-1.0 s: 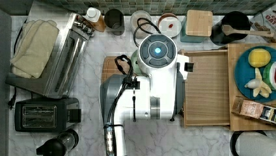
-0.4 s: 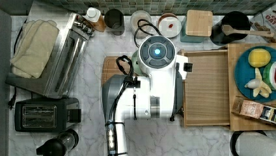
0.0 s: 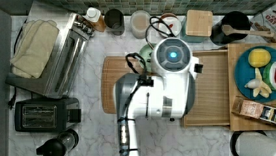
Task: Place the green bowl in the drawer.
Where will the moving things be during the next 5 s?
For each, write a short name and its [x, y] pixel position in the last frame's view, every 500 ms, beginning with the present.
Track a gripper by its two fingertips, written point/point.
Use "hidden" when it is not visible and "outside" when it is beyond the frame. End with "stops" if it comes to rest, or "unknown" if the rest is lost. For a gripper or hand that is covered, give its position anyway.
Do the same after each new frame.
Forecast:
green bowl: [153, 58] [185, 66] [210, 71] [218, 72] [213, 74] [207, 80] [205, 83] stops
gripper: [163, 71]/[160, 68] [190, 80]/[188, 76] [216, 90]/[216, 86] [222, 85]/[221, 81] [214, 88]/[214, 84] [209, 93]/[208, 90] [209, 98]/[208, 93] [209, 105]/[207, 88] stops

